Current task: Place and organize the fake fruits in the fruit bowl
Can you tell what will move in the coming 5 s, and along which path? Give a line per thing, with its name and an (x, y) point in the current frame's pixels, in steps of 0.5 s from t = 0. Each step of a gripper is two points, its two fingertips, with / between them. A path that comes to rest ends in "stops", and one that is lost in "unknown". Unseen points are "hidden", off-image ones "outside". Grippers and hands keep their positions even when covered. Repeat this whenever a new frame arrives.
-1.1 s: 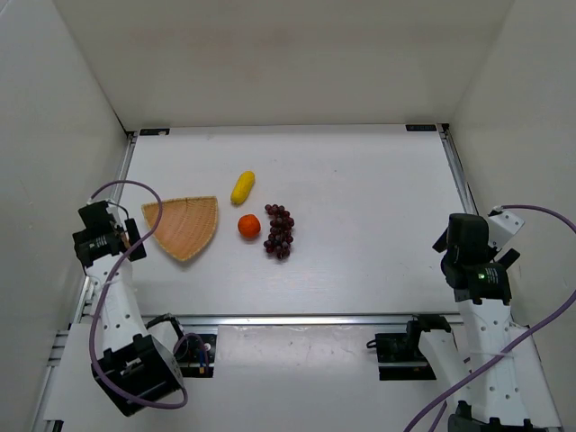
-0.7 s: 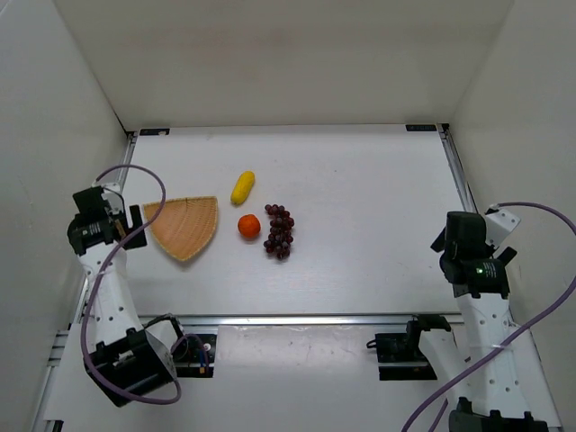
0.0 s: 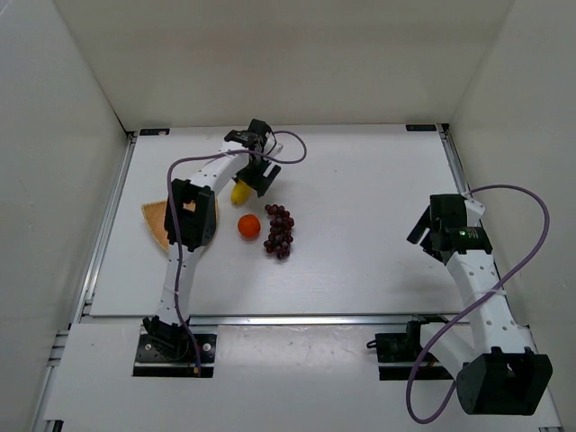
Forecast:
yellow fake fruit: (243, 187) (241, 183) (226, 190) (185, 231) (184, 227) (184, 227) (184, 227) (185, 228) (188, 229) stops
fake orange: (249, 226) (249, 226) (249, 226) (249, 226) (249, 226) (249, 226) (237, 220) (177, 204) (166, 218) (171, 225) (171, 225)
bunch of dark red grapes: (279, 231) (279, 231) (279, 231) (279, 231) (279, 231) (279, 231) (279, 231) (279, 231) (279, 231) (278, 233) (240, 223)
robot's left gripper: (238, 182)/(259, 195) (233, 189)/(245, 195) (214, 174)/(229, 180) (169, 228)/(197, 237) (218, 194)/(241, 213) (242, 214)/(261, 232) (239, 215)/(254, 229) (153, 194)/(176, 199) (143, 215)/(172, 216) (89, 223)/(127, 214) (85, 241)/(123, 230)
robot's right gripper: (421, 241)/(451, 260) (420, 239)/(450, 257) (419, 237)/(449, 256) (417, 243)/(447, 262) (417, 241)/(447, 261) (417, 241)/(447, 261) (407, 239)/(437, 258) (327, 222)/(357, 226) (275, 209)/(303, 209) (270, 225)/(291, 229) (234, 212)/(239, 213)

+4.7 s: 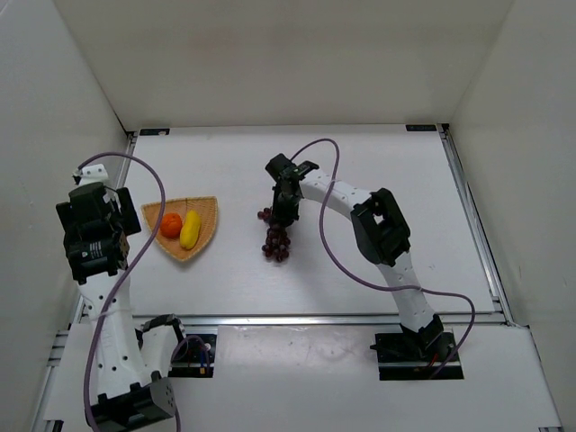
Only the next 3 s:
bunch of dark red grapes: (276, 234) (218, 217) (192, 215) (197, 223) stops
robot's left gripper: (84, 231)/(122, 220) (86, 241)/(124, 230) (90, 242)/(127, 232) (91, 243)/(128, 234) (90, 241)/(128, 233) (90, 238)/(127, 230) (76, 254)/(115, 241)
robot's right gripper: (273, 228)/(277, 229) (205, 197)/(209, 200) (193, 214)/(196, 217) (192, 211)/(206, 227) (199, 209)/(220, 226) (340, 197)/(368, 213) (443, 226)/(473, 250)

